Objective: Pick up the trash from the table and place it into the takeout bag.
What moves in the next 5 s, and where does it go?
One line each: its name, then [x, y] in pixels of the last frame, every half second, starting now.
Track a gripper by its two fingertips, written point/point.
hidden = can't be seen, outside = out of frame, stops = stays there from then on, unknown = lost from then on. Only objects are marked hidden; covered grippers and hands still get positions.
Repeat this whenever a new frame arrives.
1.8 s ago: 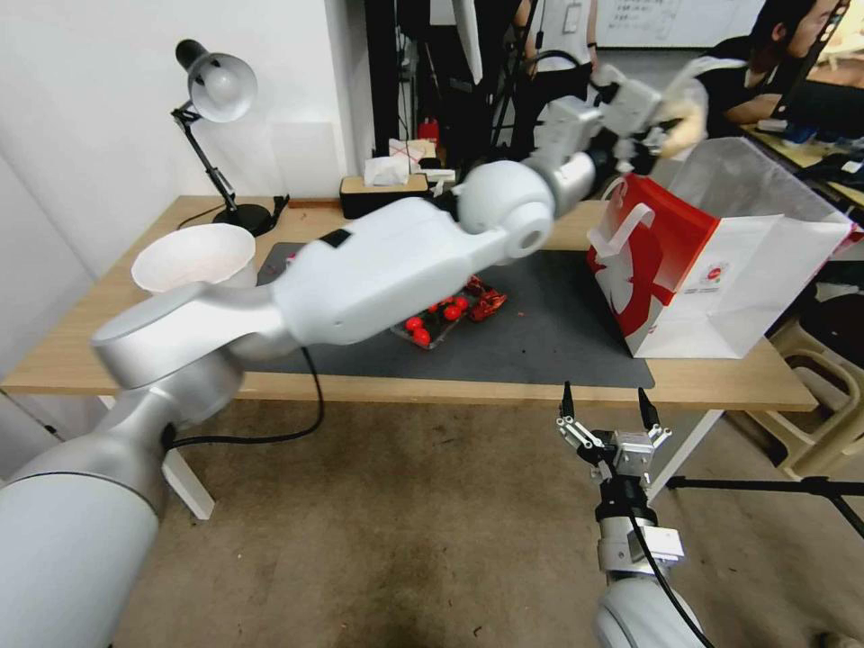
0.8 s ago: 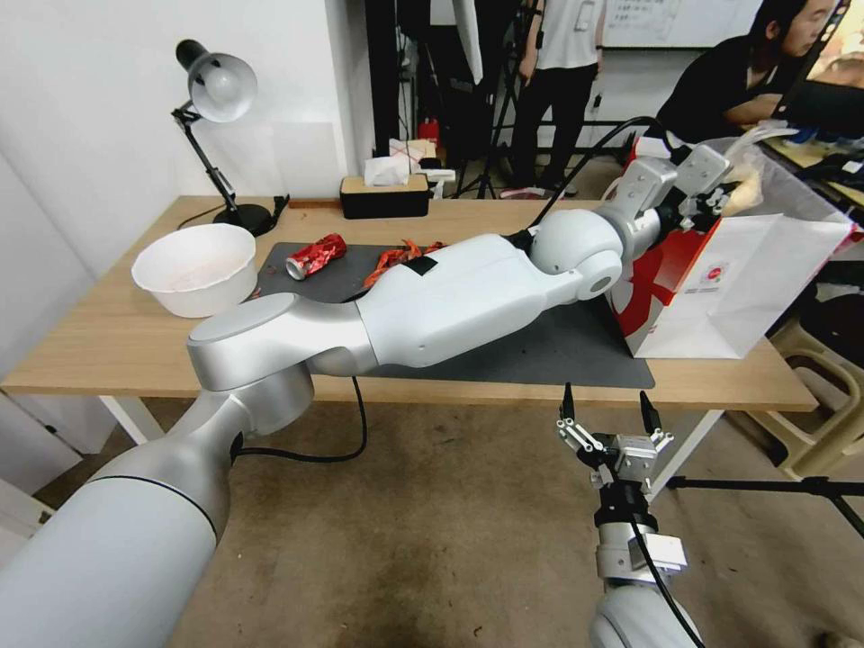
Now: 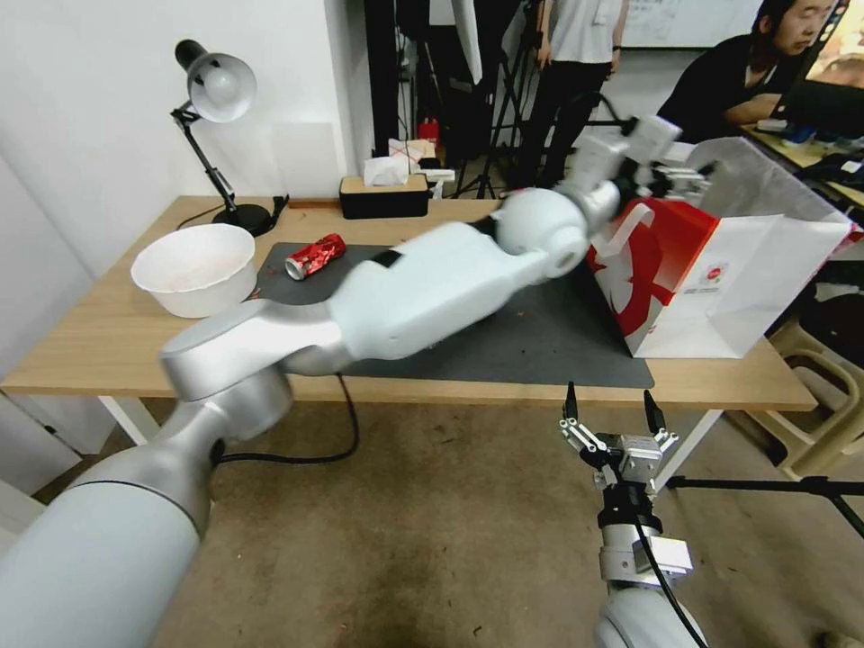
robot's left gripper: [685, 155]/[753, 190] [542, 140]/[603, 163] [362, 216]/[417, 233] [270, 285]/[330, 297] [229, 357]/[293, 364] [224, 387]/[288, 390] [221, 375]/[286, 379] [260, 285]/[315, 294] [284, 261]/[331, 267] [288, 250]/[334, 257] [284, 257]/[328, 264]
robot's right gripper: [646, 393]/[573, 384] [644, 390]/[571, 383] [635, 397]/[563, 391] [631, 401]/[561, 396] [627, 399]/[557, 394] [625, 398]/[556, 394] [624, 398]/[555, 394] [624, 397]/[555, 392] [632, 397]/[563, 391] stops

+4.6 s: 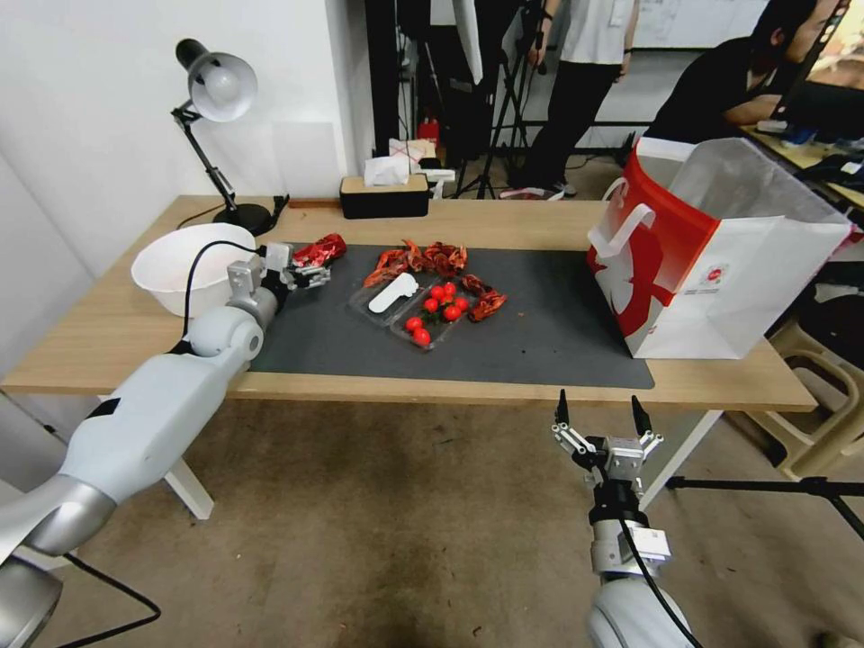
crushed red soda can: [316, 256] [318, 256] [319, 255] [351, 225] [471, 158] [653, 116] [765, 134] [764, 196] hidden hidden hidden
robot's left gripper: [286, 249]/[331, 256] [285, 260]/[328, 267] [297, 260]/[321, 264] [301, 253]/[323, 257] [422, 161]/[446, 171] [634, 103]/[665, 121] [730, 139]/[764, 160] [716, 161]/[754, 186] [657, 129]/[722, 162] [475, 166]/[525, 187] [373, 212]/[422, 229]

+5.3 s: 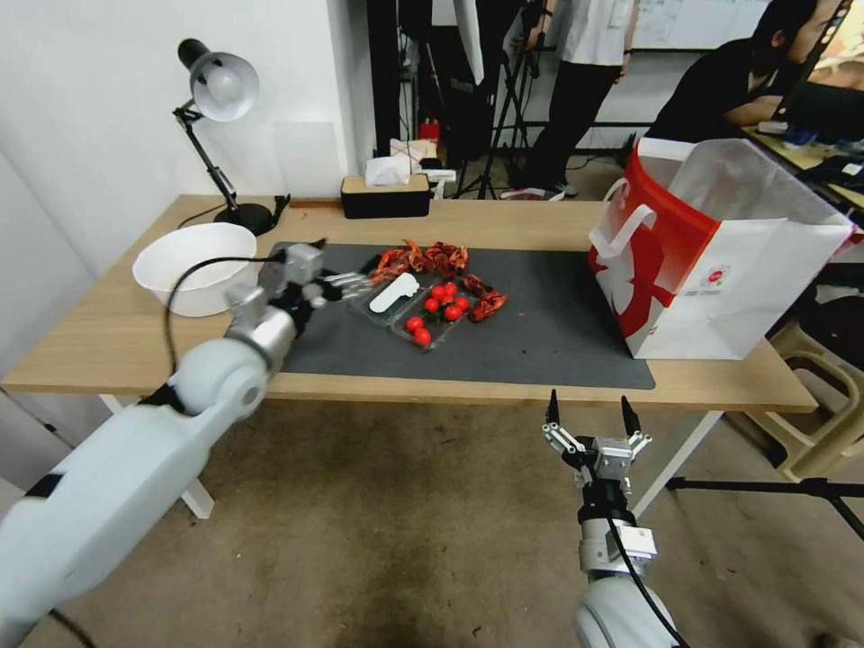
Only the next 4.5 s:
robot's left gripper: [315, 240]/[367, 255] [268, 279]/[324, 291] [222, 340]/[283, 345] [214, 377]/[278, 381] [215, 389]/[278, 392] stops

